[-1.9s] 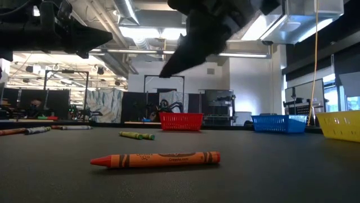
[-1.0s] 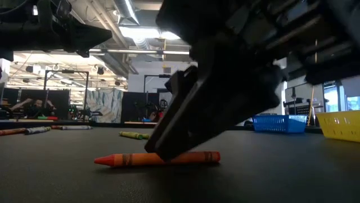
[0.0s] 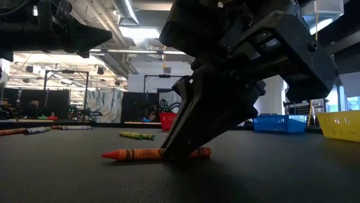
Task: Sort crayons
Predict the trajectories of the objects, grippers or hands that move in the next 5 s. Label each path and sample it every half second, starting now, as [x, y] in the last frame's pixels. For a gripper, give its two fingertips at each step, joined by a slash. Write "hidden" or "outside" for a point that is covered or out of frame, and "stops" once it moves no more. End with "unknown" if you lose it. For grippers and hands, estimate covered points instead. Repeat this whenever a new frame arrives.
red crayon: [156, 154] [165, 113] [172, 90] [177, 93] [181, 99] hidden hidden hidden hidden hidden hidden
green crayon: [130, 135] [130, 135] [130, 135] [130, 135] [130, 135] [130, 135] [130, 135] [130, 135] [130, 135] [118, 136] [109, 136]
right gripper: [171, 160]/[164, 153] [174, 116]/[169, 112] [178, 91]/[174, 89] [182, 95]/[179, 93] [184, 98]/[183, 97] [185, 94]/[186, 92] [175, 98]/[179, 96] [151, 114]/[158, 115] [146, 134]/[155, 132] [147, 138]/[155, 136] [150, 139]/[154, 136]

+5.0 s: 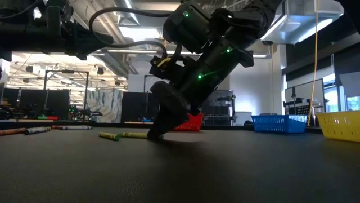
green crayon: [141, 135] [173, 107] [244, 87] [314, 93] [341, 100] hidden hidden hidden hidden hidden hidden
right gripper: [150, 139]/[154, 136] [186, 107]/[190, 105] [258, 85]/[262, 83] [326, 90]/[329, 88] [349, 93]/[352, 91] [309, 83]/[315, 84] [247, 68]/[254, 74] [170, 87]/[179, 92] [116, 113]/[128, 115] [103, 126]/[116, 127] [111, 129]/[122, 129]

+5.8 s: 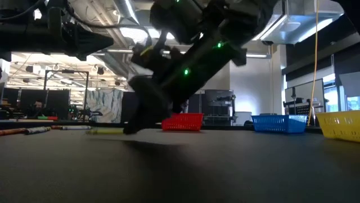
green crayon: [109, 131] [154, 106] [206, 82] [270, 82] [321, 94] [344, 104] hidden hidden hidden hidden hidden
left gripper: [114, 40]/[113, 43] [114, 40]/[113, 43] [114, 40]/[113, 43] [114, 40]/[113, 43] [114, 40]/[113, 43] [114, 40]/[113, 43] [114, 40]/[113, 43] [111, 32]/[111, 35] [108, 21]/[109, 25] stops
right gripper: [125, 133]/[131, 132] [170, 104]/[175, 103] [221, 78]/[226, 76] [284, 76]/[288, 75] [334, 88]/[339, 86] [355, 97]/[357, 96] outside outside outside outside outside

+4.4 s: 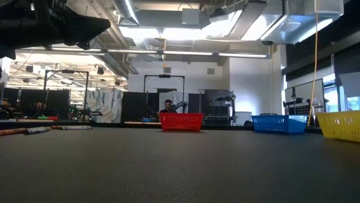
red crayon: hidden hidden hidden hidden [326, 87] [259, 82] [209, 85] [201, 93] [193, 102] hidden hidden
right gripper: outside outside outside outside [326, 91]/[332, 87] [259, 86]/[264, 84] [209, 89]/[212, 87] [200, 97]/[203, 96] [191, 106]/[194, 105] [191, 102]/[197, 103] [201, 80]/[206, 82]

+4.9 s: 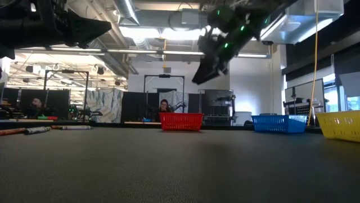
right gripper: [192, 81]/[198, 85] [233, 74]/[237, 72] outside outside outside outside outside outside outside outside outside

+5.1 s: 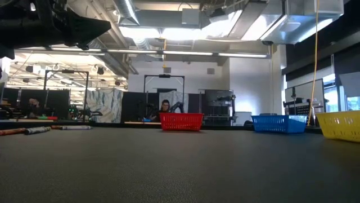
green crayon: hidden hidden hidden hidden hidden [356, 71] [347, 85] [346, 101] hidden hidden hidden
right gripper: outside outside outside outside outside outside [345, 87]/[351, 86] [348, 106]/[353, 104] [344, 119]/[349, 118] [344, 119]/[351, 118] [343, 113]/[352, 113]

